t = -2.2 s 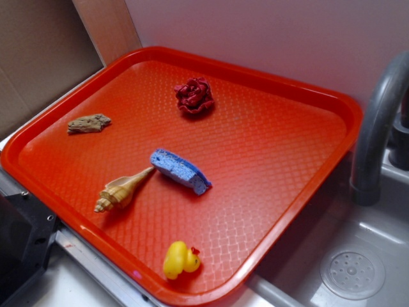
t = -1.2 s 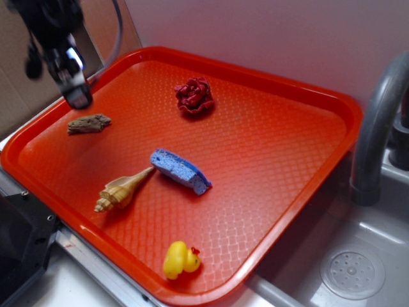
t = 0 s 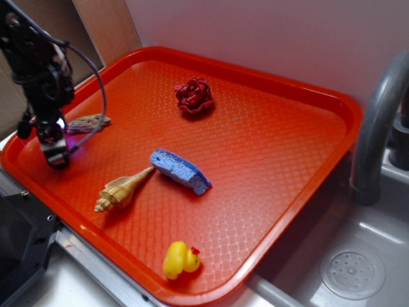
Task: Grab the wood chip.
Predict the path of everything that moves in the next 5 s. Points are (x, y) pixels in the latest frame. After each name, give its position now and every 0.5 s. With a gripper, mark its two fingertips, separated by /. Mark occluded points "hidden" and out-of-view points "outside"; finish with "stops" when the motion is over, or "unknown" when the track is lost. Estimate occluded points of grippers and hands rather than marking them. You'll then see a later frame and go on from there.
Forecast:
brown wood chip: (89, 124) (102, 121) (104, 121) (105, 121) (105, 122) (104, 123) (104, 126) (102, 127) (102, 127) (101, 128) (99, 131)
robot's right gripper: (62, 121)/(66, 148) (87, 116)/(91, 144) (95, 113)/(99, 140) (87, 110)/(94, 138) (62, 62)/(58, 93) (106, 91)/(96, 122) (127, 113)/(116, 143) (131, 120)/(121, 147) (129, 125)/(122, 143) (130, 126)/(124, 142) (127, 122)/(123, 139)

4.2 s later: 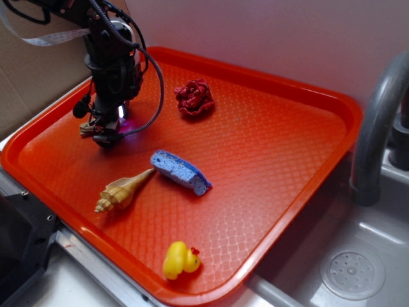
brown wood chip: (102, 127) (100, 129) (99, 132) (98, 134) (98, 134) (98, 134) (98, 134) (98, 134) (98, 134) (99, 136) (100, 141)
robot's right gripper: (129, 126)/(123, 143) (130, 125)/(125, 142) (119, 108)/(120, 122) (105, 28)/(113, 32) (79, 23)/(90, 30) (61, 50)/(67, 71) (71, 74)/(77, 98) (102, 105)/(105, 130) (104, 115)/(107, 142) (110, 121)/(112, 150) (113, 129)/(116, 147)

